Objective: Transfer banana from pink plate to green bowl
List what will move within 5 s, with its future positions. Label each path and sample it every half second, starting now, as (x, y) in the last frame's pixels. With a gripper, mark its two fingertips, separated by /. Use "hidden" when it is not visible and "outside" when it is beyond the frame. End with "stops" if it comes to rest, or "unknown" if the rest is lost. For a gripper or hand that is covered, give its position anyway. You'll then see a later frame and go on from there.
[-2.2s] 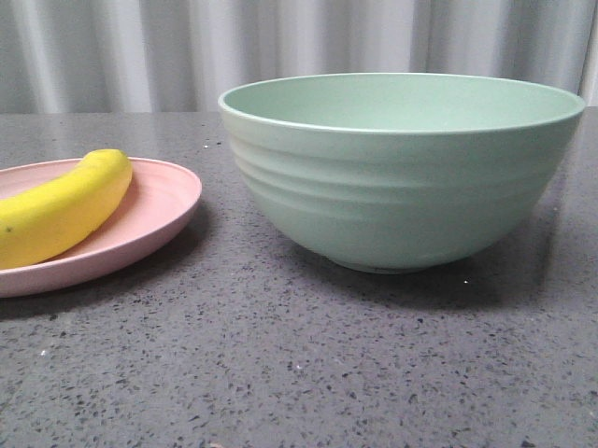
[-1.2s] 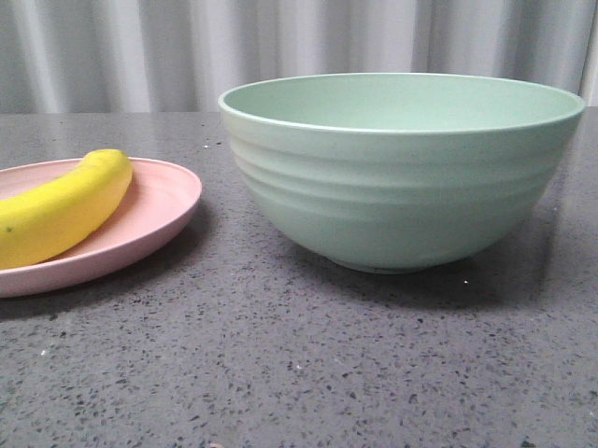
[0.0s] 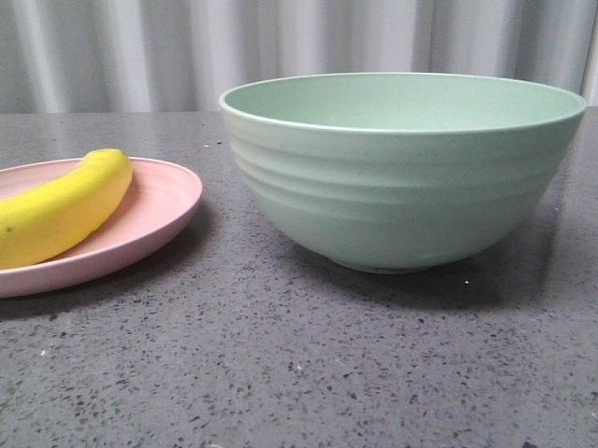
left gripper: outside outside outside outside outside outside outside outside outside (11, 198)/(11, 168) (29, 258)/(8, 207)

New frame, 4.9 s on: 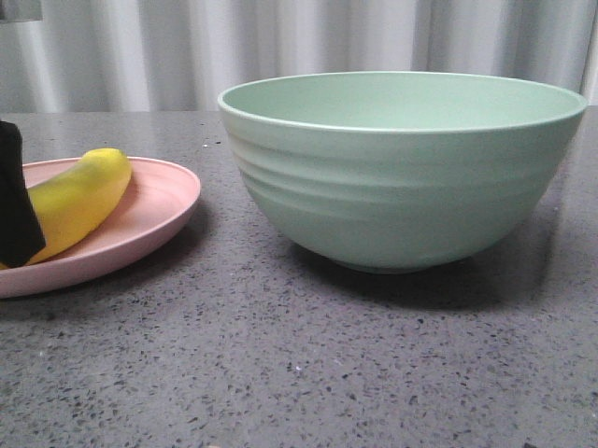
yellow banana: (51, 211) (45, 211) (58, 154) (107, 41) (155, 16) (196, 30) (209, 41) (275, 71) (415, 59) (437, 104) (425, 113)
left gripper: (28, 259)/(7, 205) (32, 254)/(11, 213) (75, 178)/(45, 142) outside outside (298, 1)/(253, 0) (290, 3)/(250, 4) (245, 4)/(222, 18) outside outside outside
right gripper: outside outside outside outside (469, 0)/(473, 16) outside (335, 0)/(356, 15) (327, 0)/(366, 9) outside (391, 25)/(474, 34) outside

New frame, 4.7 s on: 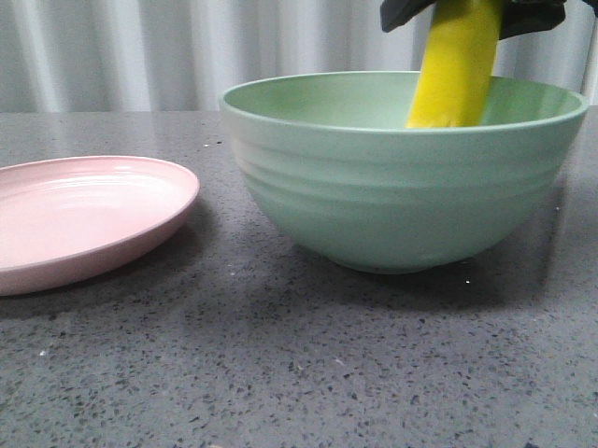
yellow banana: (447, 98) (411, 123) (410, 126) stops

